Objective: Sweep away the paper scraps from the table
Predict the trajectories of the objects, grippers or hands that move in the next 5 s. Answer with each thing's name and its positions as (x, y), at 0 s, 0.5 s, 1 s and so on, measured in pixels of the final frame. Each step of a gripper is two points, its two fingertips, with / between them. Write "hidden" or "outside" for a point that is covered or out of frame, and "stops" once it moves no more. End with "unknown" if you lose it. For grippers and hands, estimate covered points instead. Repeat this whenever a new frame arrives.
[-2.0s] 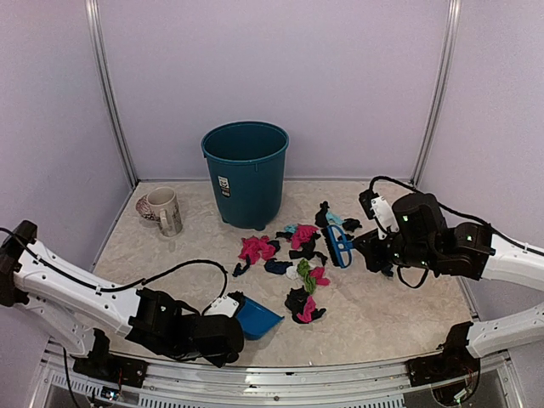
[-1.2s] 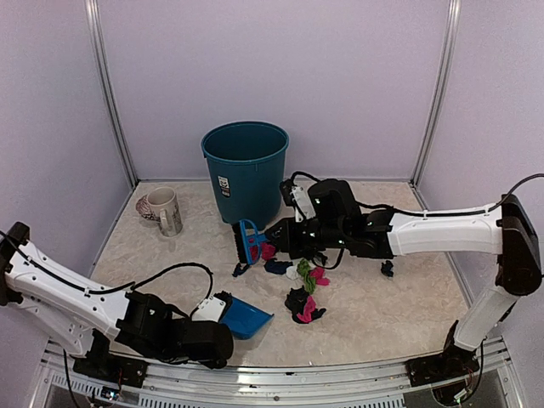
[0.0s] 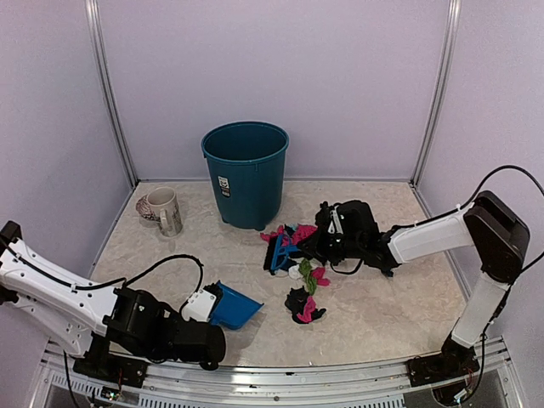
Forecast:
blue dustpan: (230, 308) (237, 299) (237, 284) (220, 258) (215, 262) (252, 275) (296, 287) (304, 298) stops
blue hand brush: (280, 253) (319, 237) (336, 227) (304, 308) (317, 299) (335, 269) (339, 246) (342, 234) stops
large pink scrap: (275, 235) (300, 240) (312, 246) stops
crumpled pink scrap: (304, 234) (316, 230) (323, 228) stops
small pink scrap: (320, 276) (329, 284) (334, 289) (334, 289) (334, 289) (352, 270) (360, 263) stops
narrow pink scrap: (307, 309) (307, 309) (307, 309) (307, 309) (318, 294) (339, 272) (352, 264) stops
green scrap: (308, 275) (316, 279) (320, 281) (320, 281) (325, 273) (344, 256) (356, 247) stops
white scrap: (295, 272) (314, 272) (326, 272) (326, 270) (323, 268) hidden hidden hidden hidden hidden hidden
large black scrap: (301, 304) (301, 304) (301, 304) (301, 304) (307, 292) (326, 269) (336, 263) stops
navy scrap: (287, 264) (314, 263) (331, 262) (329, 260) (327, 258) hidden hidden hidden hidden hidden hidden
robot's left gripper: (207, 331)/(213, 334) (215, 325)/(221, 328) (214, 309)/(220, 312) (202, 284)/(209, 286) (198, 289)/(204, 290) (224, 301)/(229, 303) (269, 306)/(274, 310) (279, 302)/(289, 311) (260, 300)/(281, 317) (256, 314)/(279, 334) (269, 312)/(289, 330)
robot's right gripper: (300, 245)/(300, 246) (354, 242)/(354, 242) (358, 223)/(359, 223) (325, 292)/(325, 291) (331, 282)/(332, 281) (353, 249)/(354, 249) (352, 235)/(352, 235) (361, 223)/(362, 223) stops

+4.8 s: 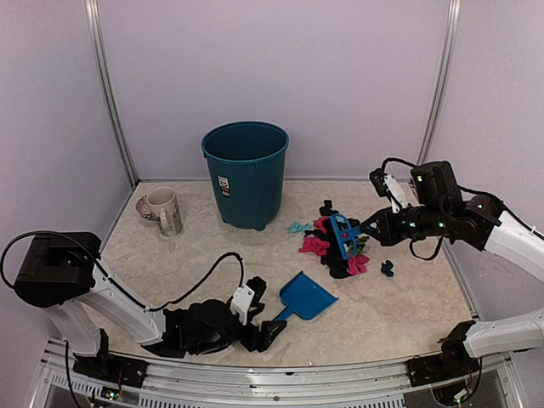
blue dustpan: (304, 298) (304, 298) (304, 298) (302, 296) (297, 286) (290, 270) (292, 269) (296, 269) (298, 271) (298, 279) (295, 289)
blue hand brush: (344, 235) (344, 235) (344, 235) (349, 226) (357, 202) (345, 184) (334, 193) (327, 212) (318, 236) (318, 247) (341, 236)
large pink scrap: (314, 246) (314, 246) (314, 246) (314, 246) (314, 246) (314, 246) (314, 246) (314, 249) (318, 271) (322, 292) (325, 298)
crumpled pink scrap: (326, 229) (326, 229) (326, 229) (327, 229) (328, 229) (328, 229) (328, 229) (326, 234) (315, 253) (307, 271) (306, 278)
green scrap: (358, 246) (358, 246) (358, 246) (358, 246) (358, 246) (358, 246) (358, 246) (358, 246) (357, 251) stops
light blue scrap: (339, 219) (339, 219) (339, 219) (339, 219) (339, 219) (339, 219) (339, 219) hidden hidden hidden (321, 266)
white scrap: hidden hidden hidden hidden (343, 248) (343, 248) (343, 248) (343, 249) (344, 257) (344, 262) (344, 261)
large black scrap: (336, 263) (336, 263) (336, 263) (336, 263) (336, 263) (336, 263) (336, 263) (337, 265) (343, 275) (349, 284) (351, 286)
navy scrap: hidden hidden hidden hidden (348, 237) (348, 237) (348, 237) (347, 238) (332, 259) (319, 279) (318, 286)
twisted black scrap: (327, 210) (327, 210) (327, 210) (327, 210) (327, 210) (327, 210) (327, 210) (322, 217) (306, 237) (294, 254) (293, 262)
robot's left gripper: (265, 307)/(286, 324) (277, 314)/(296, 331) (277, 312)/(289, 322) (281, 314)/(285, 317) (276, 300)/(280, 303) (269, 283)/(274, 286) (273, 278)/(277, 281) (276, 277)/(280, 280) (276, 277)/(281, 279) (274, 286)/(278, 289) (275, 300)/(279, 303)
robot's right gripper: (362, 227)/(363, 227) (362, 227)/(363, 227) (362, 227)/(363, 227) (364, 225)/(365, 225) (371, 192)/(372, 192) (351, 183)/(351, 182) (338, 191)/(338, 190) (336, 210)/(337, 210) (324, 235)/(325, 234) (321, 247)/(321, 246) (350, 222)/(351, 221)

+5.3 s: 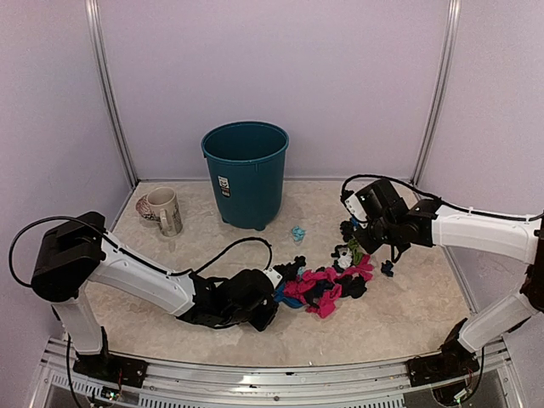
blue dustpan: (292, 293) (297, 292) (301, 292) (300, 283) (298, 273) (296, 262) (296, 236) (286, 189) (260, 124) (246, 121) (236, 127)
blue hand brush: (358, 229) (346, 248) (333, 261) (340, 257) (352, 247) (364, 238) (368, 236) (368, 239) stops
crumpled pink scrap: (304, 283) (306, 285) (310, 292) (308, 284) (304, 271) (299, 259) (299, 232) (290, 183) (262, 118) (246, 114) (240, 127)
small pink scrap: (363, 269) (358, 273) (354, 282) (352, 283) (350, 282) stops
narrow pink scrap: (351, 272) (346, 273) (340, 281) (334, 282) (328, 281) (322, 280) (320, 285) (321, 288) stops
green scrap: (355, 251) (342, 254) (324, 264) stops
light blue scrap: (319, 270) (319, 274) (311, 281) (310, 276) (312, 267) (313, 259) (315, 232) (307, 184) (280, 118) (262, 114) (248, 126)
white scrap: (343, 260) (335, 264) (322, 274) (320, 269) (320, 260) (320, 250) (321, 225) (314, 176) (286, 111) (264, 107) hidden
navy scrap: (317, 290) (321, 291) (325, 287) (315, 276) (301, 262) (287, 249) (285, 225) (276, 178) (248, 118) hidden hidden
twisted black scrap: (292, 267) (296, 268) (299, 267) (302, 268) (304, 270) (306, 272) (311, 259) (304, 215) (282, 151) (265, 143) (260, 151)
robot's left gripper: (271, 303)/(276, 307) (278, 302)/(282, 305) (282, 302)/(286, 305) (280, 299)/(284, 302) (277, 291)/(281, 295) (271, 275)/(275, 279) (271, 251)/(276, 254) (262, 205)/(267, 207) (236, 135)/(242, 137) (225, 131)/(230, 132) (215, 138)/(220, 141)
robot's right gripper: (365, 228)/(366, 228) (353, 250)/(353, 250) (336, 259)/(336, 259) (345, 245)/(346, 245) (366, 234)/(367, 234) (378, 232)/(379, 231) (379, 234)/(380, 234) (379, 237)/(379, 237) stops

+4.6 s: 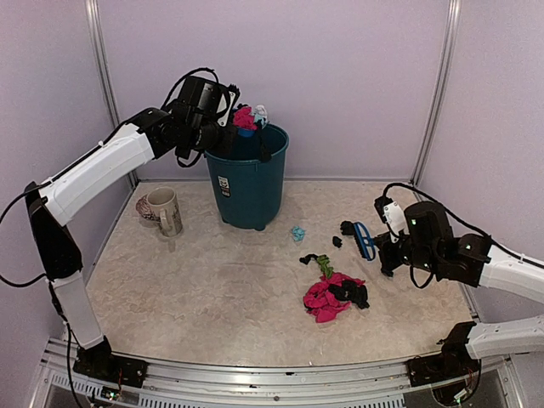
blue dustpan: (244, 125) (234, 127) (230, 120) (226, 123) (232, 112) (239, 99) (233, 105) (237, 151) (243, 207) (244, 226) (244, 227)
blue hand brush: (366, 241) (367, 241) (369, 241) (369, 239) (359, 236) (349, 232) (301, 226) (292, 230) (317, 237) (324, 255) (318, 283)
crumpled pink scrap: (244, 118) (239, 129) hidden hidden hidden hidden hidden hidden hidden hidden hidden
light blue scrap: (298, 233) (298, 233) (298, 233) (298, 233) (298, 233) (298, 233) (298, 233) (299, 234) (317, 237) (326, 238) (326, 238)
light blue scrap: (259, 118) (245, 128) hidden hidden hidden hidden hidden hidden hidden hidden hidden
twisted black scrap: (263, 146) (259, 152) (263, 158) hidden hidden hidden hidden hidden hidden hidden hidden
robot's left gripper: (224, 135)/(229, 137) (214, 138)/(218, 141) (218, 136)/(221, 141) (217, 138)/(218, 143) (220, 123)/(222, 127) (221, 114)/(225, 119) (212, 123)/(218, 126) (205, 167)/(210, 169) (210, 230)/(214, 233) (214, 248)/(219, 251) (214, 243)/(218, 246)
robot's right gripper: (377, 240)/(378, 239) (378, 240)/(379, 240) (381, 241)/(382, 241) (383, 239)/(384, 239) (381, 238)/(382, 238) (368, 236)/(369, 235) (317, 221)/(318, 221) (303, 225)/(304, 225) (334, 232)/(335, 233) (349, 222)/(349, 222) (336, 277)/(337, 277)

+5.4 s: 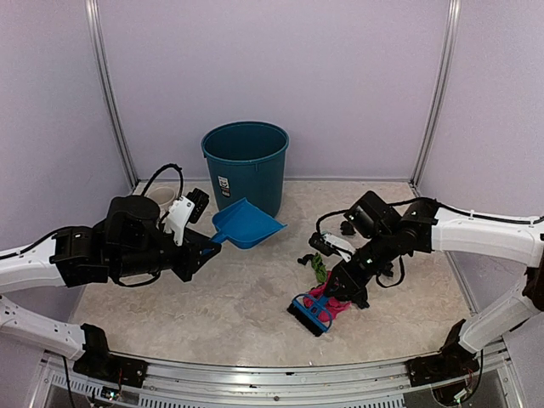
blue dustpan: (244, 225) (246, 227) (263, 258) (282, 299) (297, 303) (296, 298) (296, 293) (293, 289) (273, 287) (264, 284) (260, 283)
blue hand brush: (312, 312) (337, 277) (354, 239) (393, 237) (393, 254) (378, 249) (363, 243) (346, 236) (324, 219) (296, 225) (279, 242)
large pink scrap: (326, 302) (351, 275) (364, 256) (365, 247) (361, 248) (338, 250) (315, 252) (295, 254) (296, 261) stops
small pink scrap: hidden hidden hidden (353, 236) (352, 237) (345, 239) (339, 241) (333, 243) stops
narrow pink scrap: (321, 289) (337, 267) (353, 251) (351, 249) (348, 250) (328, 253) (308, 256) (290, 261) (285, 270) (281, 269) (277, 268)
green scrap: (319, 267) (320, 254) (323, 252) (326, 252) (324, 252) (307, 249) (291, 246) (277, 244) (273, 247) (269, 250) (264, 254)
large black scrap: (353, 293) (370, 273) (365, 267) (364, 266) (361, 267) (342, 275) (324, 282) (305, 287) (283, 282) (277, 280) (272, 280)
small navy scrap: (387, 269) (387, 269) (388, 269) (388, 269) (384, 269) (364, 274) (344, 278) (326, 281) (320, 281) stops
robot's left gripper: (214, 244)/(219, 247) (216, 245)/(220, 249) (233, 272)/(237, 276) (254, 308)/(258, 312) (273, 312)/(277, 316) (285, 304)/(288, 307) (286, 297)/(289, 301) (271, 298)/(275, 301) (251, 297)/(256, 300) (244, 296)/(248, 298) (240, 297)/(245, 299)
robot's right gripper: (326, 294)/(326, 293) (340, 262)/(341, 262) (360, 224)/(361, 224) (398, 222)/(399, 221) (394, 242)/(395, 242) (368, 249)/(369, 248) (333, 254)/(334, 253) (357, 223)/(358, 223) (330, 208)/(331, 208) (297, 220)/(297, 219) (288, 240)/(288, 239)

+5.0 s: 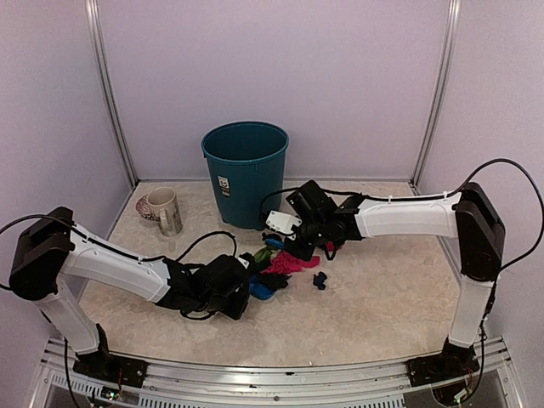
blue dustpan: (260, 283) (258, 284) (254, 276) (253, 252) (254, 199) (241, 138) (231, 121) (225, 108) (223, 97) (222, 100) (224, 143)
blue hand brush: (278, 243) (269, 266) (287, 236) (316, 225) (328, 231) (328, 235) (335, 238) (338, 241) (337, 243) (325, 254) (285, 292)
large pink scrap: (292, 263) (278, 285) (285, 288) (292, 297) stops
narrow pink scrap: (276, 268) (263, 277) (265, 276) (264, 251) (270, 199) (256, 139) hidden hidden hidden hidden hidden
green scrap: (264, 254) hidden (251, 259) (247, 236) (244, 184) (228, 127) hidden hidden hidden hidden hidden
large black scrap: (272, 280) (259, 302) (260, 306) (269, 308) stops
robot's left gripper: (240, 297)/(245, 299) (240, 297)/(244, 299) (235, 290)/(240, 293) (229, 277)/(234, 280) (227, 220)/(232, 223) (216, 150)/(222, 152) (218, 143)/(223, 146) (222, 136)/(224, 141) (211, 121)/(213, 125) (205, 107)/(210, 110) (202, 163)/(207, 165)
robot's right gripper: (286, 245)/(287, 244) (274, 261)/(275, 260) (298, 233)/(299, 233) (330, 224)/(331, 223) (340, 231)/(341, 231) (338, 235)/(339, 234) (346, 238)/(347, 238) (353, 238)/(354, 238) (355, 239)/(355, 238) (339, 247)/(340, 246) (302, 281)/(302, 280)

